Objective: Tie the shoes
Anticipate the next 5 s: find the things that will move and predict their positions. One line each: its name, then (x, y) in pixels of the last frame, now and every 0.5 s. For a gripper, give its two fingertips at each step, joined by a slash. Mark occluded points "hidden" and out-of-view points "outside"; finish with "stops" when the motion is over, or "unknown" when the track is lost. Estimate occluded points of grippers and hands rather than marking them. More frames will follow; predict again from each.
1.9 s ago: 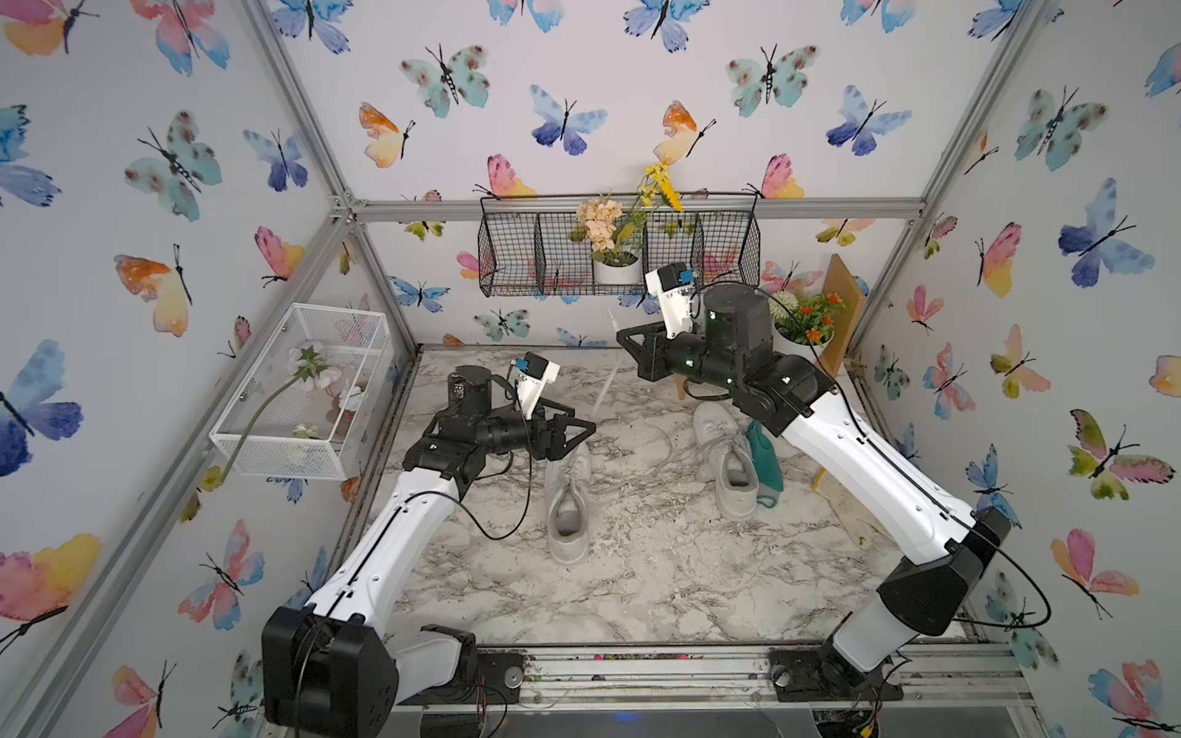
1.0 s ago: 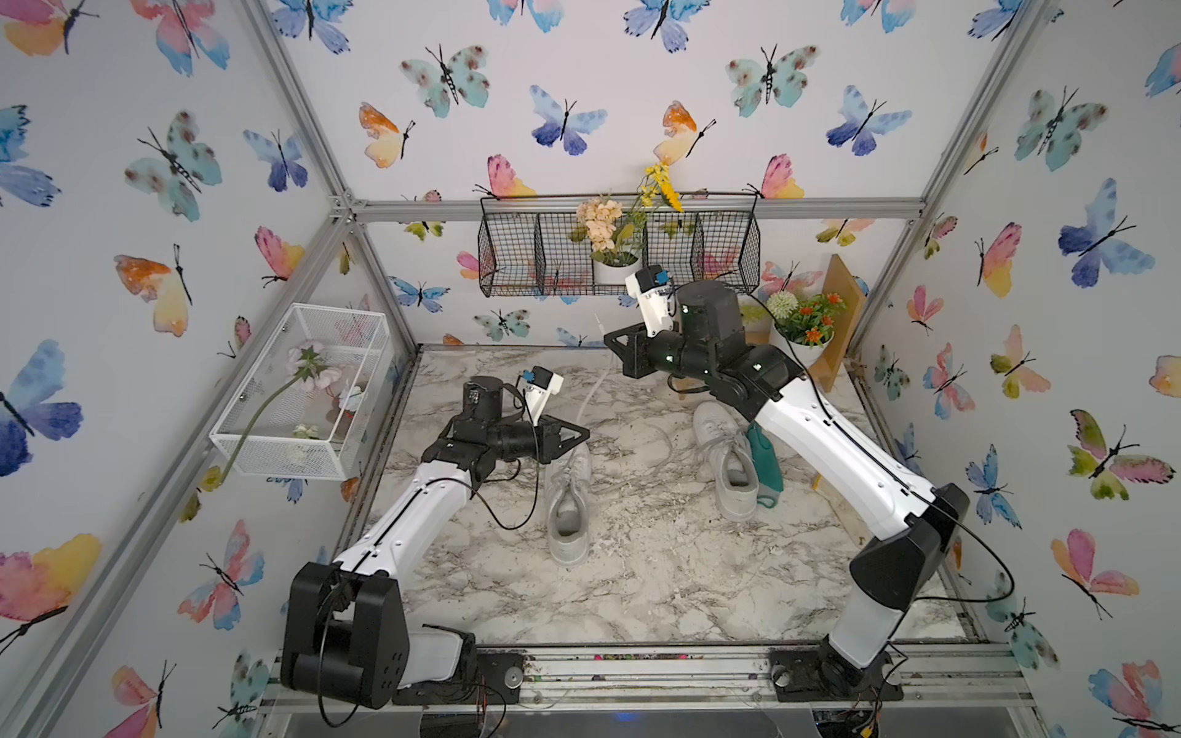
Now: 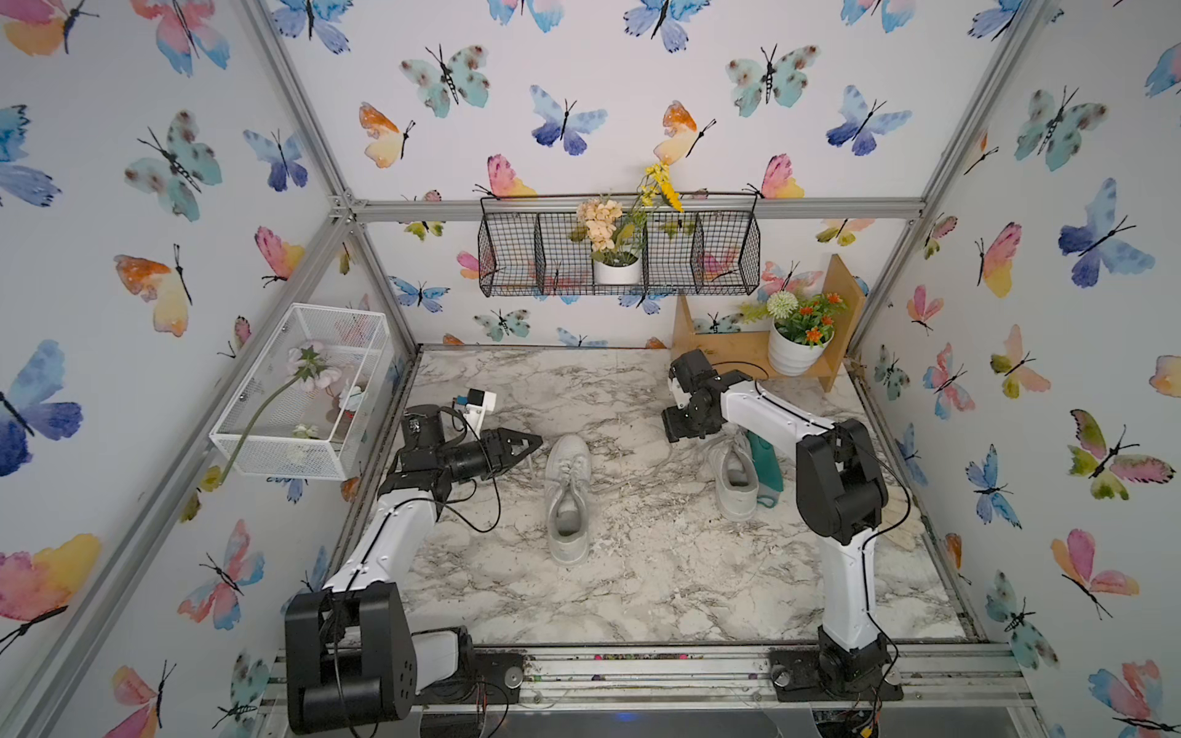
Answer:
left gripper: (544, 441)/(543, 439) (546, 434)/(546, 432) (563, 439)/(563, 437) (579, 444)/(579, 442) (586, 440)/(586, 438) (593, 432)/(593, 430) (599, 429)/(599, 427) (603, 426)/(603, 424) (598, 428)/(598, 426) (582, 435)/(582, 433) (572, 432)/(572, 430)
right gripper: (670, 441)/(668, 437) (663, 448)/(661, 444) (651, 389)/(653, 386) (616, 349)/(616, 347) (596, 341)/(596, 339) (587, 342)/(587, 340) (579, 342)/(579, 341) (574, 342)/(574, 341) (582, 346)/(582, 344) (587, 380)/(587, 378) (583, 409)/(583, 407)

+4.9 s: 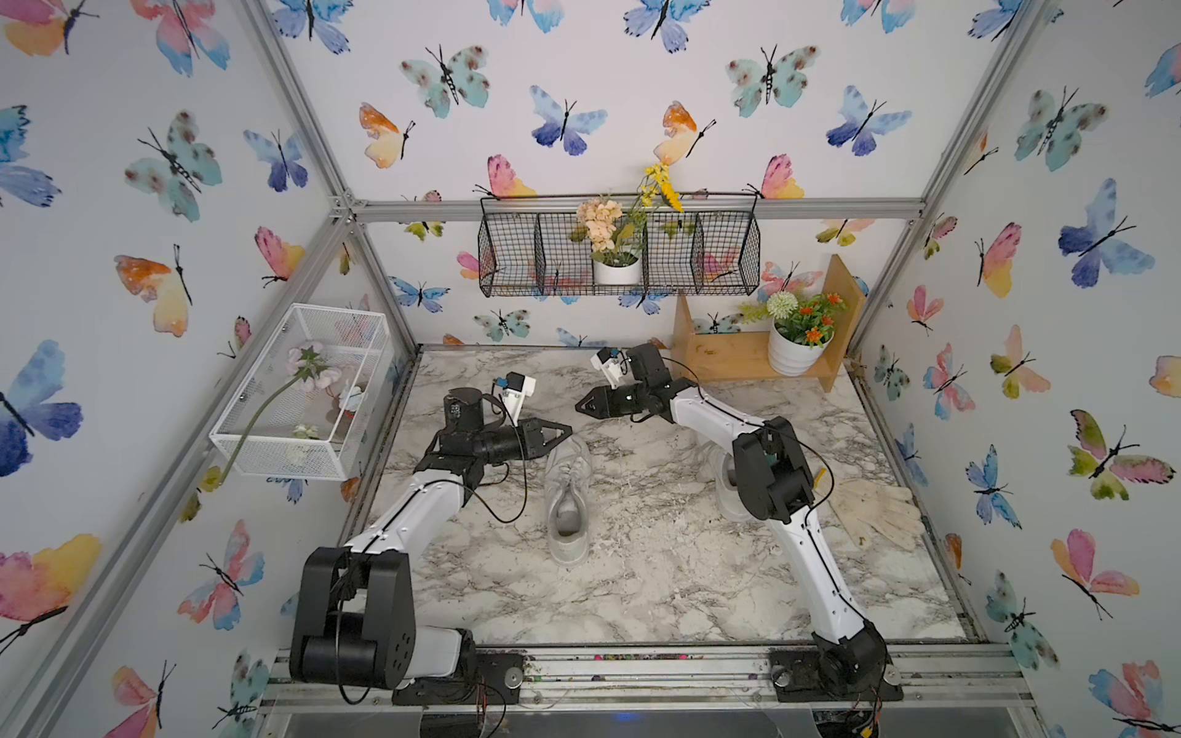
right gripper: (574, 408)/(574, 406) (620, 415)/(620, 413) (592, 445)/(592, 432) (583, 455)/(585, 446) (600, 437)/(601, 434) (603, 431)/(603, 427) (594, 444)/(594, 440) (590, 461)/(591, 456) (604, 474)/(610, 461) (602, 484)/(608, 469) (591, 486)/(596, 475)

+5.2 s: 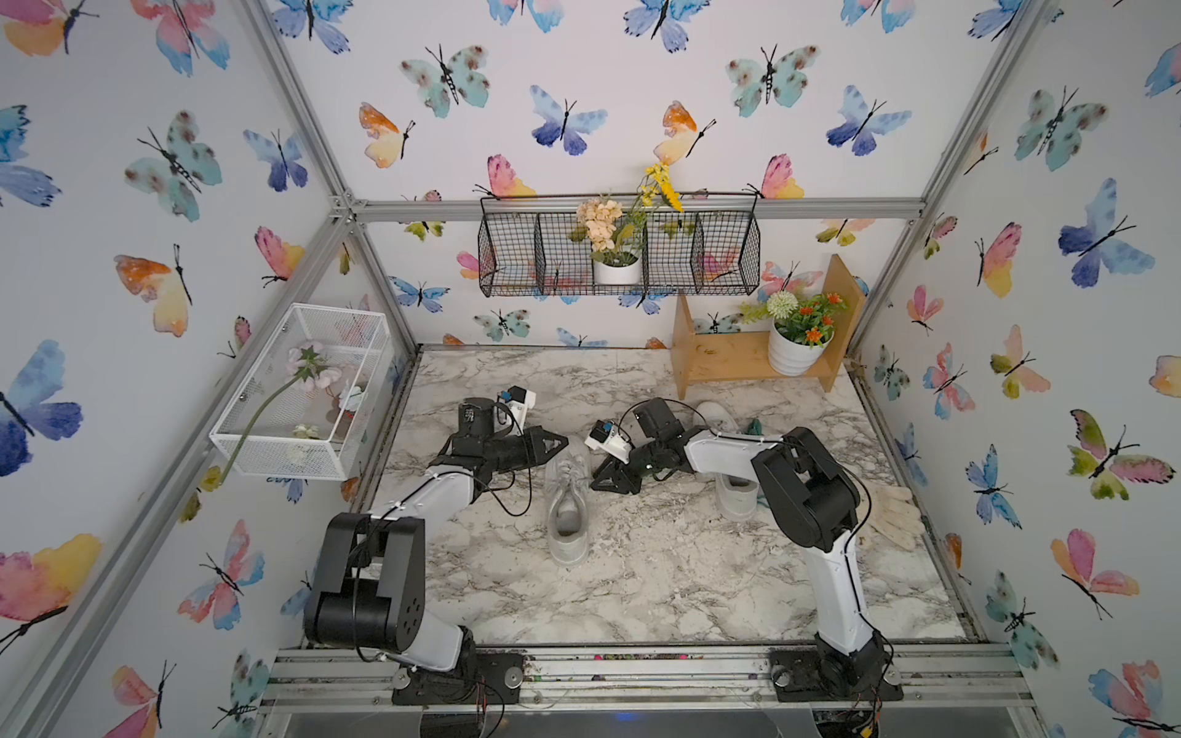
white shoelace: (570, 474) (571, 475) (584, 480) (590, 480) (588, 480) (587, 480) (586, 480) (584, 466) (582, 451) (575, 468) (572, 478)
left gripper: (568, 441)/(568, 439) (569, 444)/(569, 442) (579, 463)/(579, 461) (554, 459)/(550, 455) (532, 448)/(524, 449) (543, 452)/(532, 464) (551, 457)/(544, 461) (518, 443)/(514, 441) (471, 427)/(467, 422) (446, 459)/(444, 455) (439, 477)/(437, 473)
right gripper: (589, 485)/(592, 476) (590, 486)/(590, 484) (634, 492)/(636, 489) (663, 487)/(663, 484) (667, 483)/(667, 479) (666, 480)/(666, 476) (666, 477)/(666, 474) (690, 455)/(691, 451) (724, 430)/(726, 427) (742, 447)/(742, 443) (740, 455)/(741, 451)

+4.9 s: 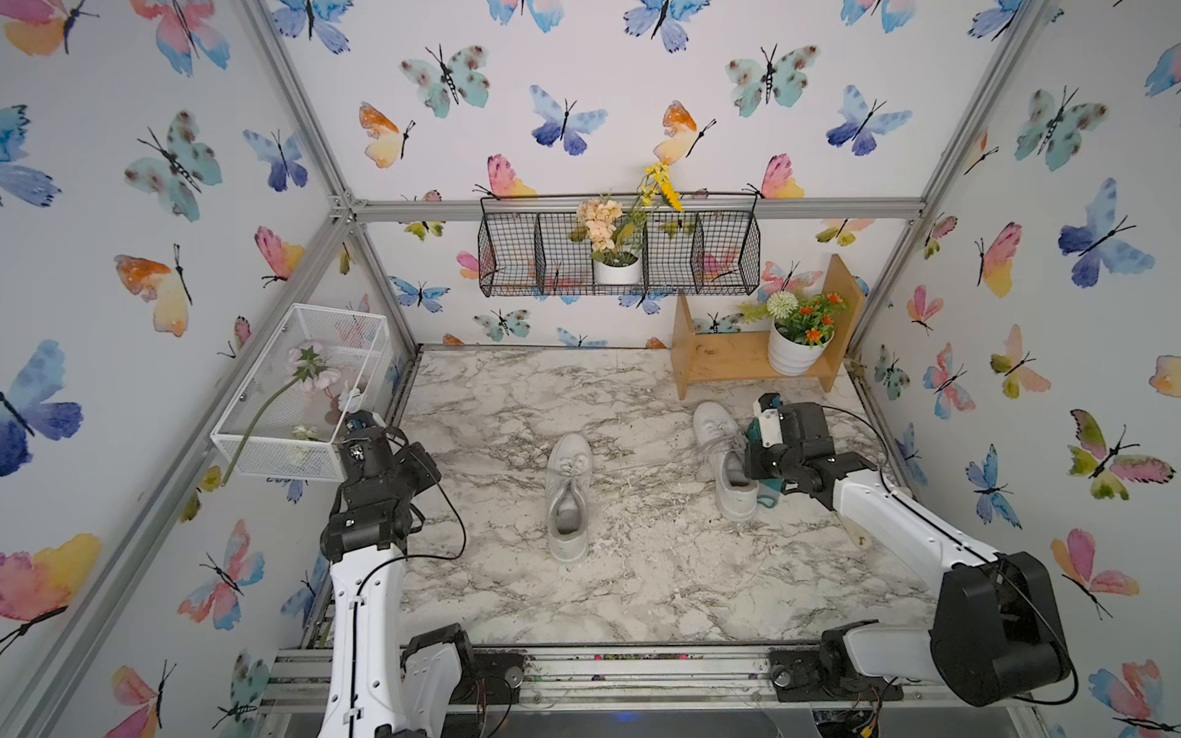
left gripper: (439, 478)/(437, 474) (459, 450)/(457, 447) (496, 405)/(494, 403) (506, 385)/(504, 383) (504, 398)/(502, 396) (502, 422)/(500, 420) (525, 449)/(513, 443) (564, 461)/(538, 449) (571, 461)/(546, 451) (575, 461)/(557, 455) (573, 462)/(571, 460)
right gripper: (745, 459)/(745, 456) (703, 453)/(709, 444) (659, 470)/(672, 450) (588, 478)/(599, 453) (566, 478)/(572, 461) (565, 476)/(567, 471) (567, 476)/(567, 474) (567, 476)/(567, 474) (567, 476)/(567, 474) (567, 476)/(567, 474) (574, 477)/(576, 473)

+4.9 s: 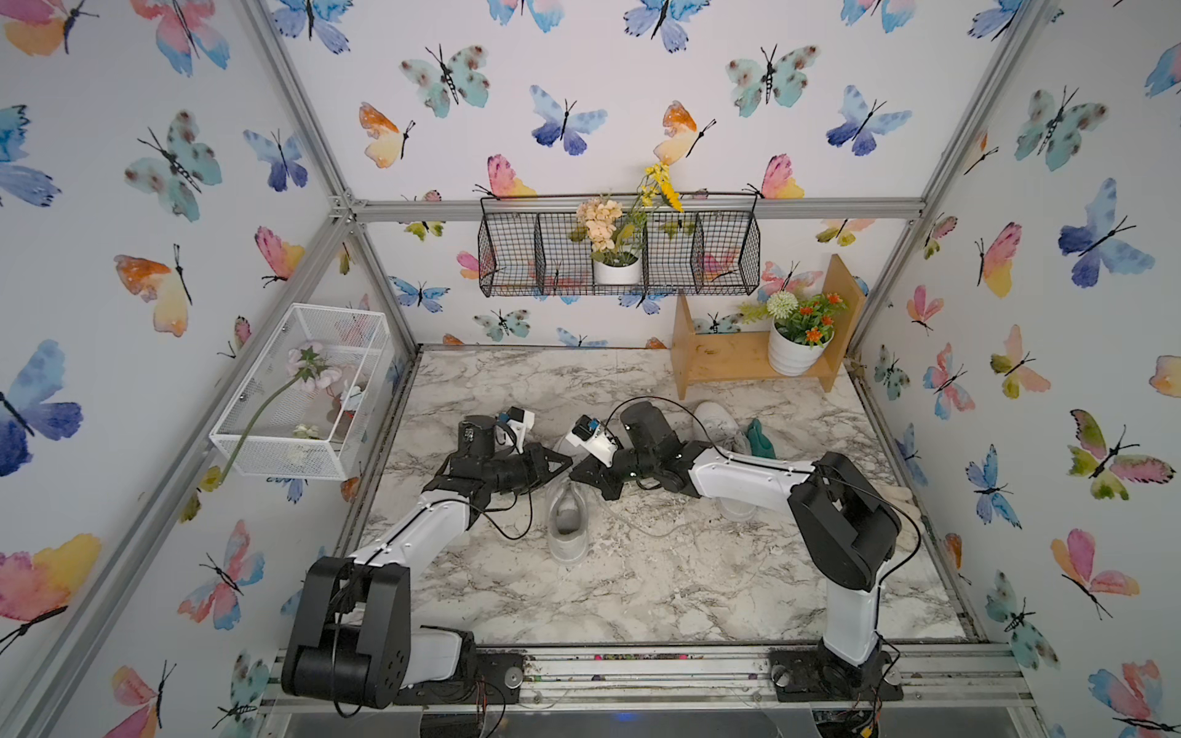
left gripper: (572, 461)/(570, 459) (578, 465)/(576, 463) (581, 459)/(579, 458) (578, 462)/(578, 460) (576, 469)/(574, 467) (576, 469)/(574, 467) (576, 469)/(574, 467) (576, 461)/(576, 459) (577, 455)/(574, 453) (577, 450)/(572, 446) (538, 438)/(533, 435)
right gripper: (568, 476)/(570, 472) (611, 485)/(616, 480) (679, 537)/(670, 518) (659, 504)/(650, 487) (605, 421)/(600, 400) (546, 417)/(548, 413) (587, 417)/(589, 413) (594, 467)/(603, 441) (582, 467)/(587, 452) (571, 467)/(572, 463) (568, 467)/(568, 465)

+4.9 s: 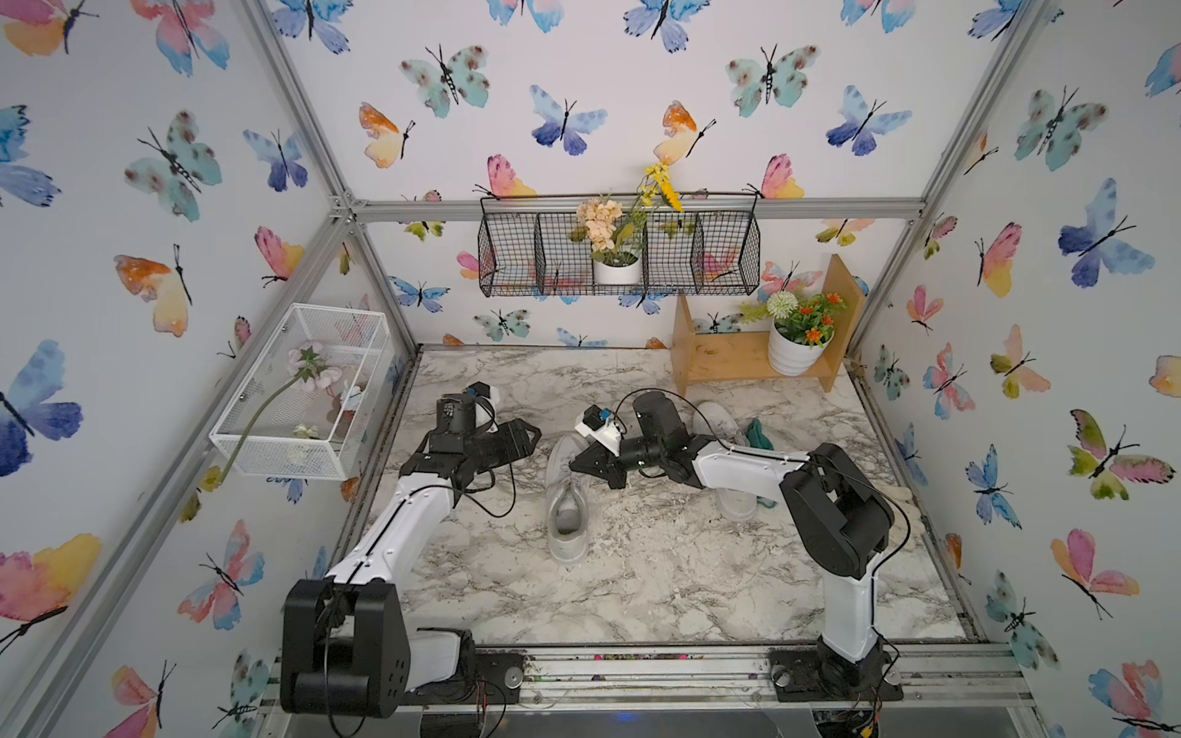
left gripper: (541, 434)/(535, 430) (530, 456)/(524, 456) (539, 448)/(533, 448) (522, 448)/(517, 446) (530, 458)/(526, 457) (537, 468)/(535, 467) (616, 503)/(614, 501) (647, 501)/(645, 499) (589, 451)/(586, 448) (578, 441)/(575, 437) (575, 442)/(573, 439)
right gripper: (568, 467)/(568, 465) (568, 469)/(568, 467) (567, 469)/(567, 467) (570, 459)/(570, 458) (571, 458)/(571, 456) (572, 456)/(572, 454) (572, 454)/(572, 452) (572, 454)/(572, 452) (572, 454)/(572, 452) (572, 455)/(573, 452) (597, 469)/(605, 452)

